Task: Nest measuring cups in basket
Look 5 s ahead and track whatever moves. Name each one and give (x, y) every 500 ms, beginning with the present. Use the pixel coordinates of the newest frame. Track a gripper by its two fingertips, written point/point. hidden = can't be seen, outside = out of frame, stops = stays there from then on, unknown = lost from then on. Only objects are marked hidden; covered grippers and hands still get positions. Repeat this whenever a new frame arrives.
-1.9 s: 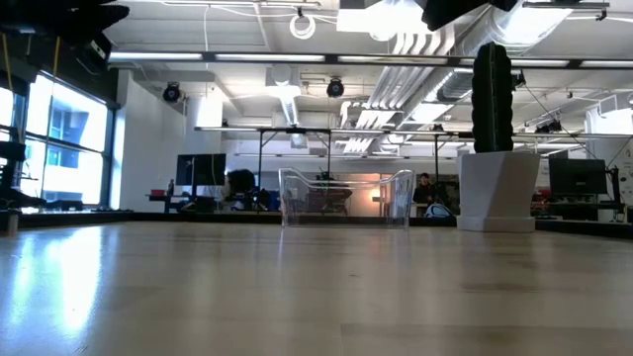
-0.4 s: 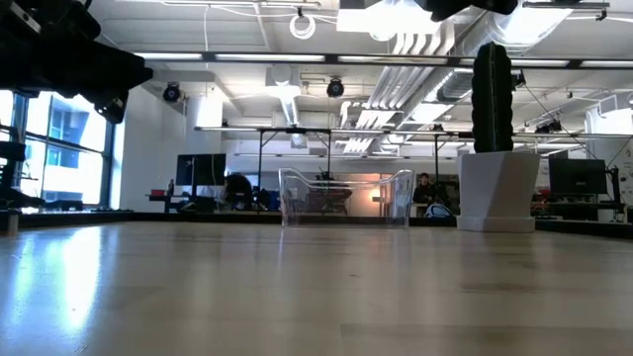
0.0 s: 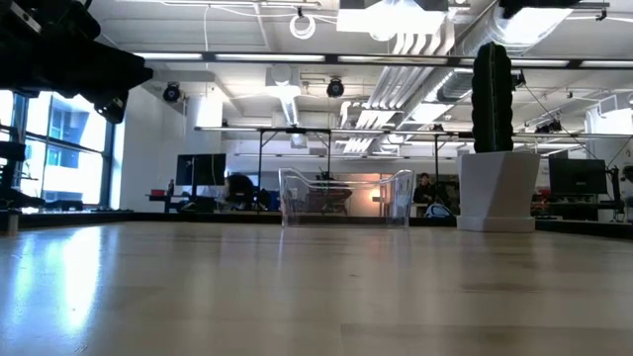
stack of colorful measuring cups: hidden hidden hidden hidden hidden hidden hidden hidden hidden (623, 205) (570, 202)
robot's right gripper: (496, 7)/(499, 17) outside/(627, 4) outside outside outside outside outside outside outside outside outside

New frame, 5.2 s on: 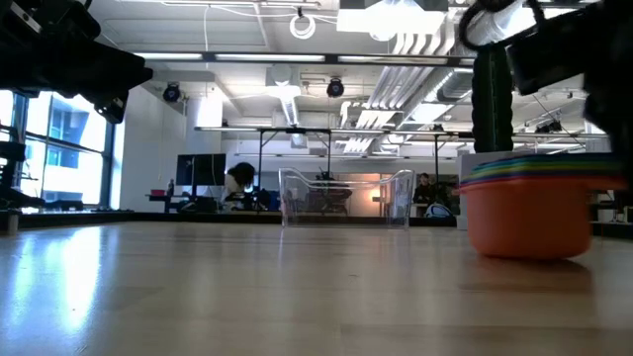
stack of colorful measuring cups: (540, 201) (458, 202) (416, 173) (374, 145) (331, 117) (333, 148) (335, 180) (336, 205) stops
robot's right gripper: outside (513, 206)/(515, 204) (447, 203)/(453, 202) (405, 194)/(412, 195) (354, 126)/(361, 127) (351, 169)/(356, 170) (356, 199)/(361, 199) (356, 202)/(363, 201) (352, 186)/(365, 186) (335, 105)/(351, 112) (401, 68)/(407, 85)

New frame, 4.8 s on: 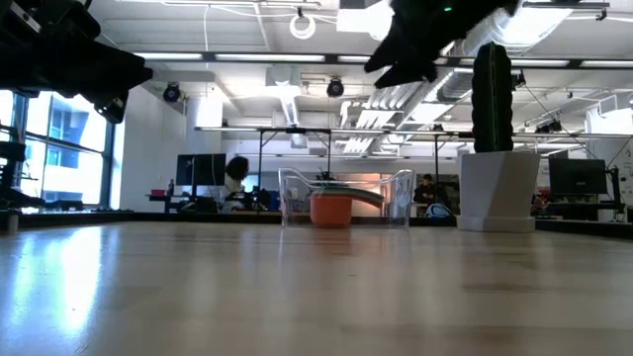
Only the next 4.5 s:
robot's right gripper: (360, 74)/(371, 88) (462, 69)/(460, 94) (505, 82)/(489, 108) (507, 89)/(488, 114) stops

